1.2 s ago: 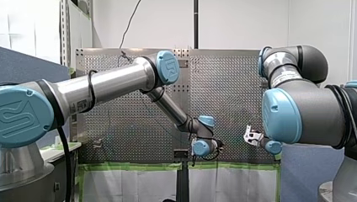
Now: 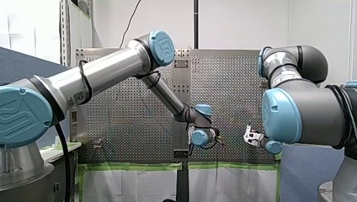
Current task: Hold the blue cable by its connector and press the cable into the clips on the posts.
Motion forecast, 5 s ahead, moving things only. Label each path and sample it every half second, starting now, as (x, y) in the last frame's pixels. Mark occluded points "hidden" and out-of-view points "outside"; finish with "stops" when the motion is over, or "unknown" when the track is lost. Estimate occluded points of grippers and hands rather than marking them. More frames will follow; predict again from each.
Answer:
robot's left gripper: (217, 133) (215, 121) (212, 109) (209, 96) (204, 93) (197, 93) (191, 100) (184, 107) (179, 118) (169, 128) (158, 136)
robot's right gripper: (253, 135) (252, 135) (250, 135) (250, 135) (249, 135) (248, 135) (247, 135) stops

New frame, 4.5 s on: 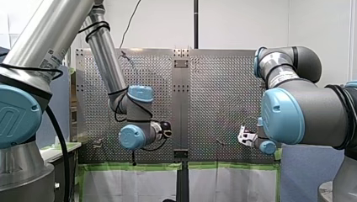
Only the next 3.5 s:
robot's left gripper: (169, 128) (158, 136) stops

